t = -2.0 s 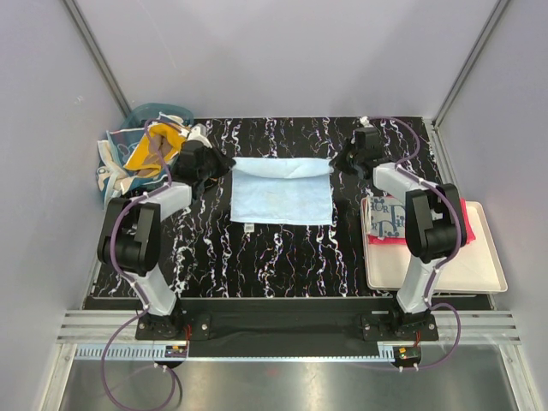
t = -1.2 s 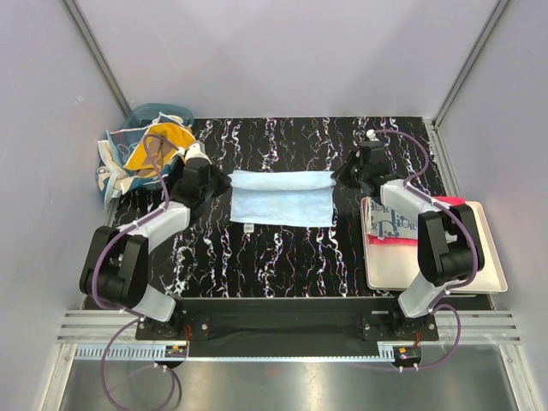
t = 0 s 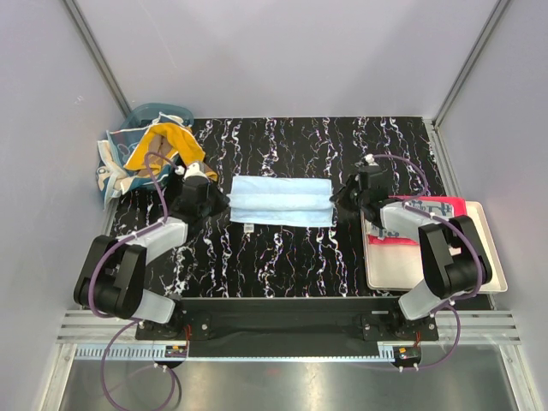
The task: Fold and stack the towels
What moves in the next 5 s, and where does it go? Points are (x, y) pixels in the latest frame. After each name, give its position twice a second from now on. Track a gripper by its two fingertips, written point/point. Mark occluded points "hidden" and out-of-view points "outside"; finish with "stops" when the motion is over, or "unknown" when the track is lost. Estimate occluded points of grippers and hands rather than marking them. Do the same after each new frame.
light blue towel: (282, 201) (282, 201) (282, 201) (282, 201) (283, 202) (283, 202) (283, 203) (283, 204) (293, 210) (316, 220) (350, 222)
robot's left gripper: (225, 199)/(227, 198) (224, 204)/(227, 202) (239, 186)/(244, 184) (245, 212)/(249, 211) (239, 215)/(243, 213) (272, 196)/(277, 196) (281, 218)/(285, 218) (281, 219)/(285, 219) (279, 212)/(282, 211) (270, 210)/(273, 210) (258, 220)/(262, 221)
robot's right gripper: (332, 199)/(332, 199) (333, 198)/(337, 201) (323, 189)/(328, 191) (322, 213)/(326, 215) (327, 215)/(332, 217) (323, 192)/(337, 197) (320, 199)/(337, 204) (318, 202)/(323, 203) (326, 213)/(326, 213) (355, 213)/(355, 213) (384, 210)/(384, 210)

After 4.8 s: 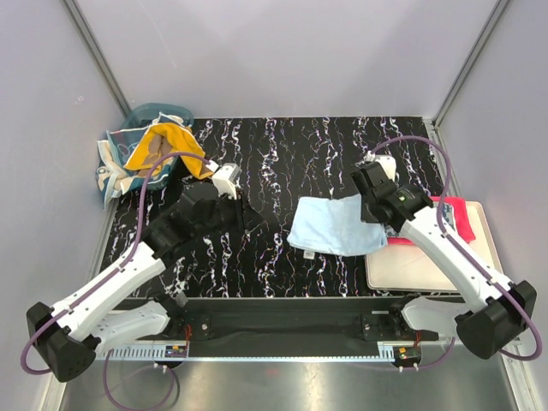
light blue towel: (337, 225) (377, 216) (388, 209) (394, 206) (397, 205) (399, 204) (408, 197) (404, 211) (410, 216) (414, 222) (424, 231)
robot's left gripper: (259, 217)/(263, 218) (257, 222)/(261, 223) (257, 221)/(262, 222) (258, 222)/(262, 223) (259, 222)/(263, 224) (259, 222)/(263, 224) (260, 222)/(264, 224) (260, 223)/(264, 224) (261, 224)/(265, 226) stops
robot's right gripper: (374, 214)/(374, 214) (405, 197)/(405, 197) (415, 185)/(415, 185) (426, 182)/(426, 182) (433, 182)/(433, 182) (437, 182)/(437, 182) (439, 172)/(439, 172) (433, 185)/(433, 185) (452, 195)/(452, 195) (459, 212)/(462, 214) (445, 201)/(471, 217)

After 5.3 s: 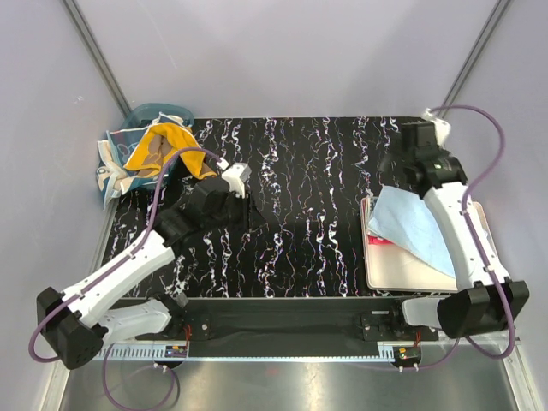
yellow and brown bear towel: (165, 151) (165, 151) (165, 151) (165, 151) (170, 142) (181, 112) (223, 98) (274, 177) (287, 222) (291, 251) (291, 250)
robot's left gripper: (259, 218)/(264, 220) (202, 184)/(215, 178) (191, 175)/(206, 168) (195, 163)/(195, 162) (184, 119)/(184, 119) (178, 61)/(178, 61) (204, 27)/(204, 27) (279, 136)/(279, 136) (305, 270)/(305, 271) (276, 203)/(290, 204) (235, 212)/(250, 207)
robot's right gripper: (391, 167)/(420, 178) (304, 144)/(331, 146) (289, 155)/(314, 155) (291, 158)/(315, 157) (291, 157)/(316, 156) (290, 152)/(315, 151) (296, 146)/(322, 145) (323, 133)/(353, 136) (328, 147)/(357, 151) (312, 169)/(332, 170) (308, 181)/(325, 182)

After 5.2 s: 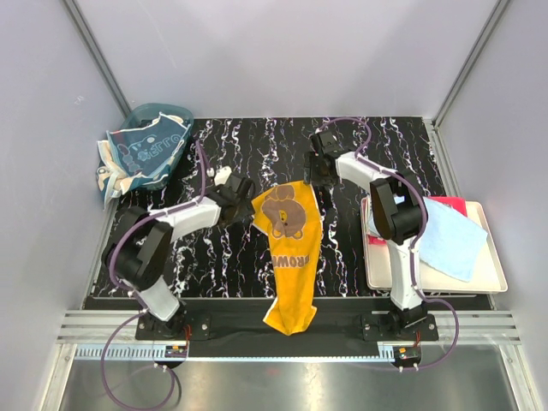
yellow and brown bear towel: (290, 249) (290, 249) (289, 247) (286, 240) (283, 233) (285, 213) (285, 200) (274, 204) (222, 222) (236, 217) (244, 240)
robot's left gripper: (234, 216)/(247, 211) (238, 210)/(248, 205) (242, 202)/(242, 202) (242, 174)/(242, 174) (244, 162)/(244, 162) (244, 139)/(244, 139) (229, 148)/(229, 148) (215, 149)/(215, 149) (208, 139)/(208, 139) (249, 160)/(249, 160) (246, 221)/(246, 221)
robot's right gripper: (308, 184)/(324, 184) (307, 184)/(318, 184) (312, 184)/(312, 184) (313, 183)/(313, 183) (317, 171)/(317, 171) (327, 141)/(327, 141) (334, 137)/(334, 137) (347, 134)/(347, 134) (359, 124)/(359, 124) (319, 154)/(319, 154) (307, 182)/(310, 182)

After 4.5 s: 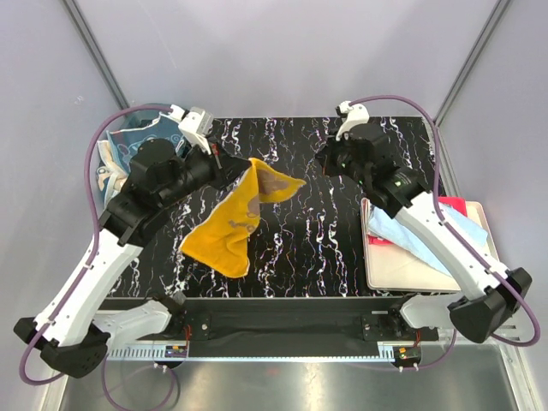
yellow and brown bear towel: (237, 217) (244, 241) (245, 245) (244, 244) (244, 244) (244, 244) (244, 244) (250, 229) (264, 198) (270, 176) (281, 178)
robot's left gripper: (249, 160)/(249, 160) (244, 226)/(244, 226) (244, 221)/(244, 221) (244, 218)/(244, 218) (243, 218)/(243, 218) (243, 218)/(243, 218) (244, 218)/(244, 218) (242, 200)/(242, 200) (228, 149)/(228, 149) (209, 132)/(209, 132) (208, 131)/(208, 131)
robot's right gripper: (318, 155)/(318, 155) (306, 185)/(310, 185) (305, 231)/(317, 231) (294, 247)/(304, 246) (296, 254)/(306, 254) (298, 256)/(304, 256) (299, 257)/(301, 257) (308, 216)/(308, 216) (320, 148)/(320, 148) (338, 123)/(338, 123) (346, 115)/(346, 115)

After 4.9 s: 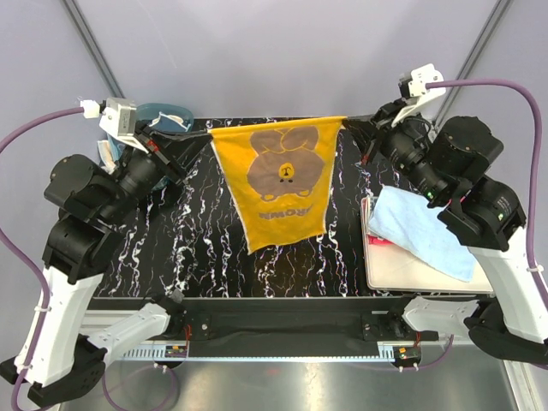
yellow and brown bear towel: (282, 179) (280, 175) (285, 169) (286, 178) (287, 187) (287, 192) (287, 193) (288, 195) stops
robot's left gripper: (208, 131)/(208, 131) (232, 104)/(232, 104) (239, 115)/(239, 115) (245, 135)/(245, 135) (247, 150)/(247, 150) (248, 170)/(248, 170) (248, 184)/(248, 184) (251, 201)/(251, 201) (248, 191)/(248, 191) (247, 197)/(247, 197) (245, 215)/(247, 214)
robot's right gripper: (347, 117)/(347, 117) (329, 99)/(329, 99) (317, 110)/(317, 110) (322, 130)/(322, 130) (327, 152)/(327, 152) (330, 168)/(330, 168) (329, 181)/(329, 181) (329, 197)/(330, 197) (330, 188)/(331, 188) (329, 197)/(330, 197) (328, 206)/(335, 207)

